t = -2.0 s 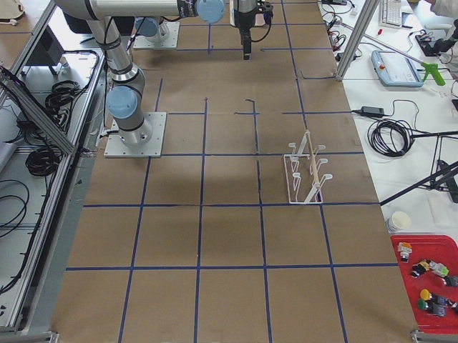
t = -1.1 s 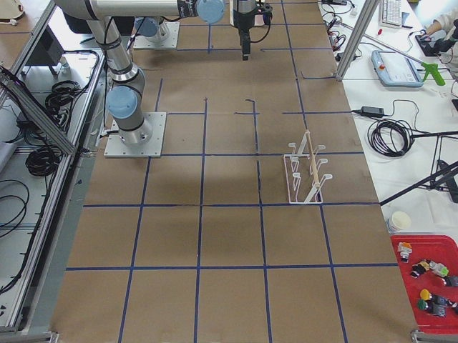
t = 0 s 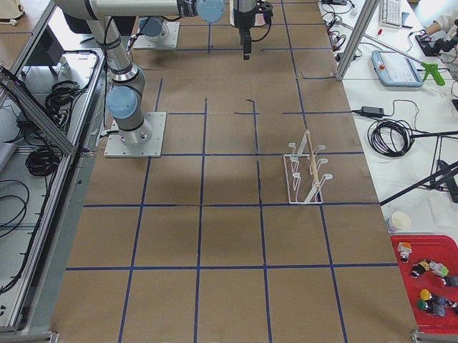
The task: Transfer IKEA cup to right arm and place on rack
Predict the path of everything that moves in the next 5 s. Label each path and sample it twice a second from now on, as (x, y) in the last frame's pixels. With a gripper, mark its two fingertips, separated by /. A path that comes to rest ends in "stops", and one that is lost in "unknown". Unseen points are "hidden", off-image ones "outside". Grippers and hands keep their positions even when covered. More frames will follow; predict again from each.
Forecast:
robot's left gripper: outside outside outside outside (260, 3)/(261, 11) (259, 12)/(260, 20) (259, 13)/(260, 21) (259, 15)/(260, 21) (260, 16)/(260, 16) (261, 10)/(261, 10) (264, 0)/(264, 1)

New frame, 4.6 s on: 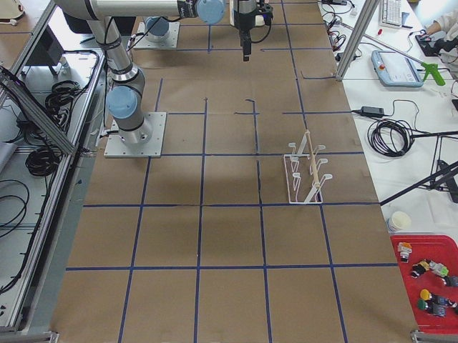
pink cup: hidden hidden hidden hidden hidden (281, 11) (277, 17) (273, 23) (269, 26) (268, 25) (267, 23)
robot's left gripper: (261, 9)/(261, 9) outside outside outside (280, 2)/(280, 2) (276, 12)/(276, 12) (269, 17)/(269, 17) (264, 23)/(263, 23) (260, 26)/(259, 26) stops
robot's right gripper: (244, 47)/(246, 61) (244, 47)/(246, 61) (244, 47)/(247, 61) (244, 47)/(247, 61) (245, 47)/(247, 60) (251, 48)/(253, 63) (255, 42)/(257, 58) (260, 40)/(258, 58) (263, 27)/(255, 46) (265, 14)/(256, 35) (263, 18)/(254, 38)

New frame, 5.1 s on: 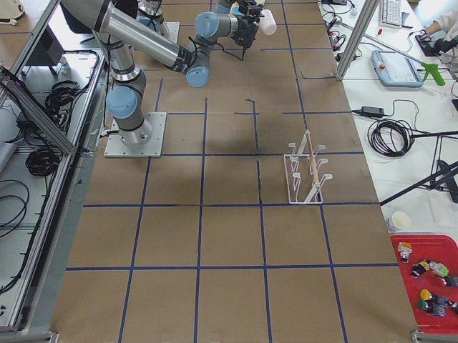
robot's right gripper: (263, 18)/(255, 38) (264, 19)/(256, 39) (266, 26)/(258, 44) (270, 19)/(261, 37) (271, 19)/(262, 36) (273, 19)/(265, 37) stops

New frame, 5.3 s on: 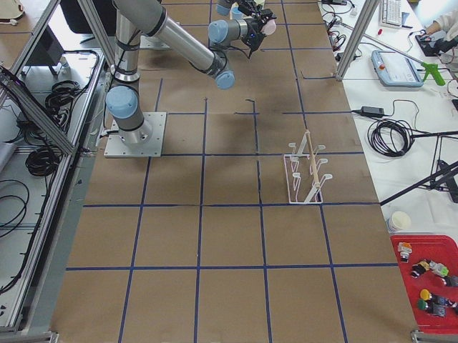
pink cup: (268, 23) (268, 23) (269, 23) (269, 23) (274, 26) (287, 34) (300, 42) (311, 67) (322, 93) (330, 112) (334, 122)
robot's left gripper: (259, 22)/(259, 21) (259, 21)/(259, 21) (261, 20)/(259, 20) (264, 19)/(254, 18) (267, 16)/(252, 13) (273, 10)/(262, 6) (278, 11)/(273, 10) (268, 13)/(270, 16) (257, 8)/(260, 16) outside/(252, 5) outside
robot's right gripper: (275, 19)/(266, 35) (275, 18)/(267, 33) (276, 18)/(268, 31) (276, 18)/(269, 30) (277, 17)/(270, 29) (289, 21)/(283, 35) (303, 34)/(302, 51) (311, 56)/(315, 71) (323, 86)/(328, 99) (334, 108)/(339, 122) (336, 118)/(342, 132)

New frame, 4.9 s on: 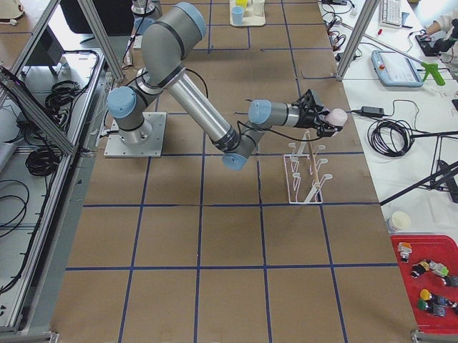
pink cup: (335, 120) (332, 128) (331, 134) (329, 138) (328, 141) (323, 150) (320, 154) stops
robot's left gripper: outside outside outside outside outside outside outside outside outside outside outside/(237, 5)
robot's right gripper: (336, 116)/(342, 129) (335, 124)/(340, 138) (333, 129)/(338, 143) (331, 133)/(336, 147) (330, 136)/(334, 149) (329, 134)/(334, 149) (328, 132)/(334, 150) (331, 125)/(338, 144) (335, 103)/(343, 122) (329, 69)/(340, 85) (321, 50)/(333, 65)

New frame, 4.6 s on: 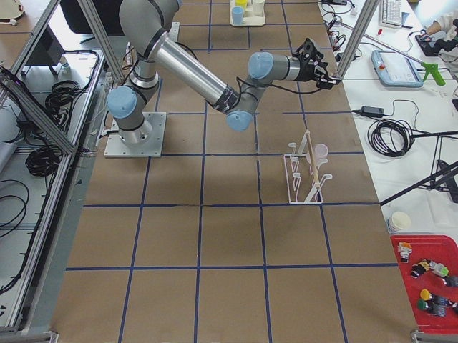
robot's left gripper: outside outside/(238, 6) (237, 10)/(237, 17) (236, 14)/(236, 21) (237, 14)/(237, 20) (236, 18)/(236, 19) (241, 6)/(241, 6) outside outside outside outside
robot's right gripper: (328, 66)/(339, 81) (320, 48)/(332, 63) (315, 35)/(325, 53) (310, 20)/(316, 42) (302, 12)/(305, 35) (299, 19)/(299, 41) (299, 18)/(298, 40) stops

